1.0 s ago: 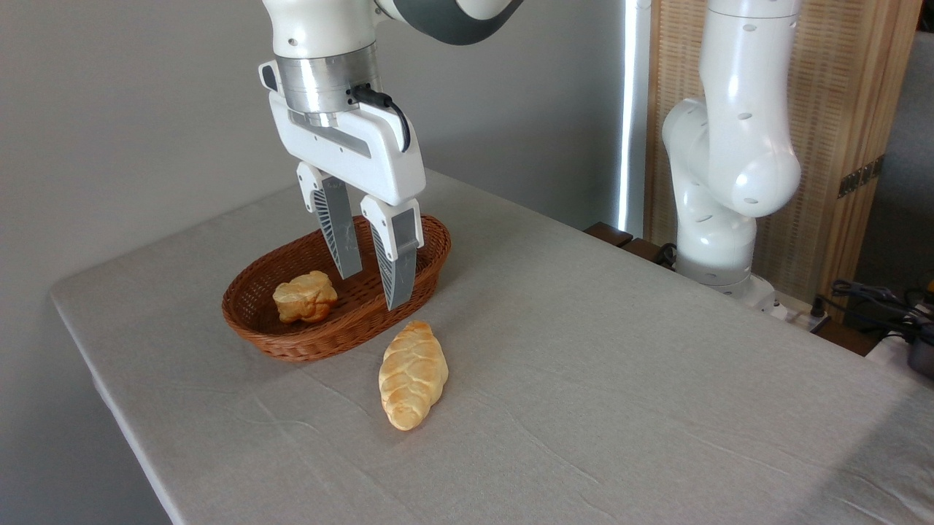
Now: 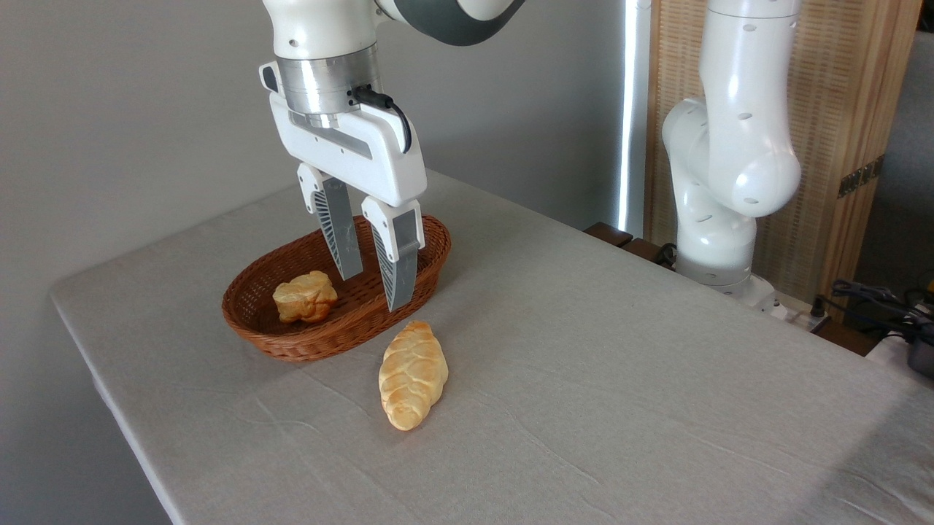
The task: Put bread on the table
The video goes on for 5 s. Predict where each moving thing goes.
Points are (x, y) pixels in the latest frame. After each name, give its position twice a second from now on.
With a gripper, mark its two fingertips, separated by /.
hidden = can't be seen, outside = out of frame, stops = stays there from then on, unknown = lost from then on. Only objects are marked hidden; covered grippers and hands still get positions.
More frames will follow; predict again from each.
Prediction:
small round bread roll: (305, 296) (305, 296) (305, 296) (305, 296) (307, 298) (309, 300) (308, 302) (306, 302) (302, 289) (360, 274) (441, 299)
robot gripper: (350, 277)/(395, 309) (331, 266)/(370, 299) (312, 256)/(344, 290) (293, 245)/(318, 280) (296, 267)/(316, 299) (299, 289)/(314, 318) (301, 300)/(314, 327) (299, 300)/(312, 327) (290, 284)/(311, 309) (349, 273)/(374, 295) (428, 295)/(454, 318)

